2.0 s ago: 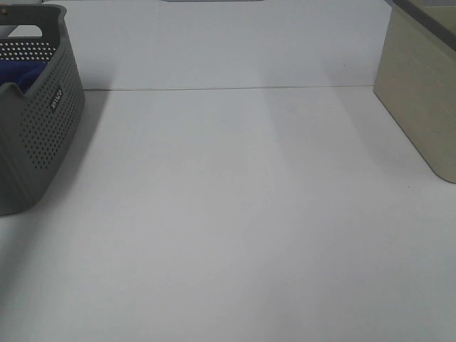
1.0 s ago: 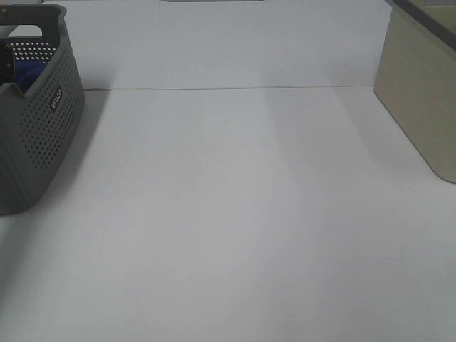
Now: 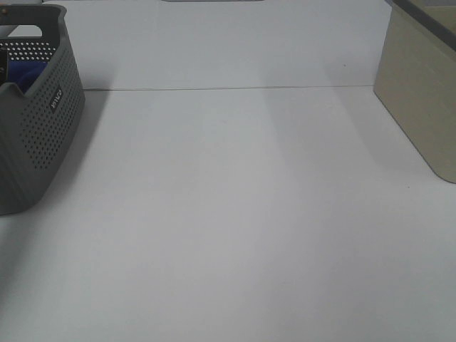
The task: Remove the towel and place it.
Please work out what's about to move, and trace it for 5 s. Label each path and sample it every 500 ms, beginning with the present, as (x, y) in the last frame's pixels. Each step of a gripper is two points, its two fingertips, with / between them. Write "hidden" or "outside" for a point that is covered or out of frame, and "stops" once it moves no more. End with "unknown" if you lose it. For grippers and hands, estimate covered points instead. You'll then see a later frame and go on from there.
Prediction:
blue towel: (19, 74) (19, 69) (19, 63) (22, 57) (32, 48) (62, 52) (88, 60) (99, 57) (100, 57) (108, 63) (114, 65)
right gripper: outside outside outside outside outside (360, 121)/(381, 77) (313, 80)/(326, 49) (222, 62)/(227, 35) (192, 58)/(204, 31) (172, 81)/(197, 39) (169, 89)/(190, 53)

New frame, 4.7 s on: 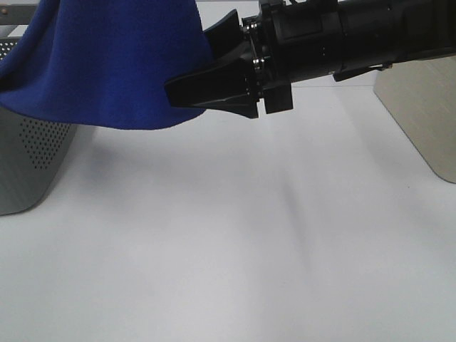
blue towel: (112, 66) (115, 65) (118, 64) (158, 43) (206, 48) (254, 59) (237, 74) (233, 70) (227, 61) (232, 46) (235, 50)
right gripper: (165, 92)/(195, 43) (171, 88)/(188, 58) (176, 84)/(181, 74) (234, 51)/(236, 46) outside outside outside outside outside outside outside

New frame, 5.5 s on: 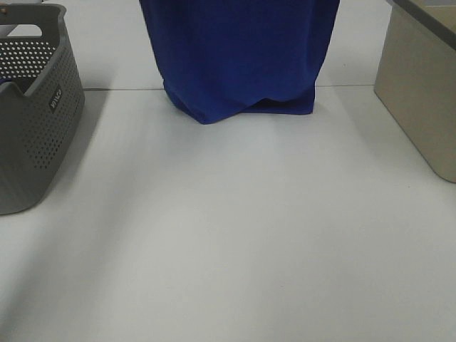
blue towel: (238, 54) (231, 59) (217, 68) (224, 105) (230, 143) (235, 184) (234, 237) (238, 246) stops

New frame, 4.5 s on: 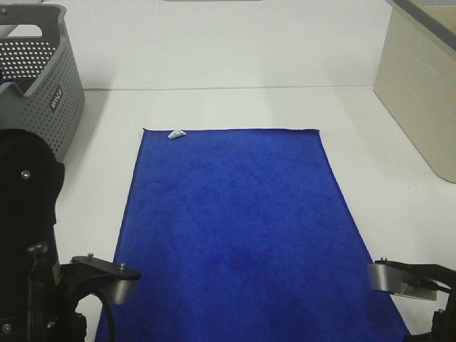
left gripper: outside outside outside outside outside outside outside (91, 229)/(133, 262) (112, 123)/(153, 136) (101, 114)/(142, 118) (110, 125)/(148, 127)
right gripper: outside outside outside outside outside outside outside (366, 210)/(421, 201) (384, 128)/(444, 127) (343, 116)/(393, 115) (332, 126)/(378, 126)

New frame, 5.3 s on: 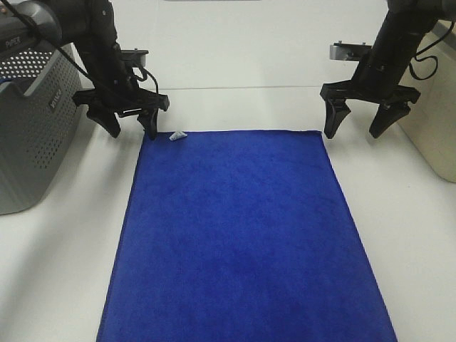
blue towel: (240, 246) (240, 246) (240, 246) (240, 246) (240, 246) (241, 246) (242, 247) (241, 246) (235, 236) (237, 224) (236, 214)
left gripper: (115, 138)/(152, 140) (121, 146)/(158, 146) (123, 146)/(159, 147) (123, 146)/(160, 147) (129, 148)/(165, 148) (150, 151)/(182, 151) (170, 152)/(177, 152) (169, 148)/(174, 149) (167, 121)/(171, 121) (170, 87)/(175, 87) (174, 71)/(178, 70)
right gripper: (328, 138)/(374, 138) (316, 142)/(359, 144) (314, 145)/(355, 148) (313, 144)/(354, 148) (305, 143)/(345, 147) (283, 140)/(323, 143) (294, 143)/(316, 141) (303, 143)/(308, 143) (303, 120)/(307, 120) (300, 84)/(304, 84) (299, 63)/(304, 63)

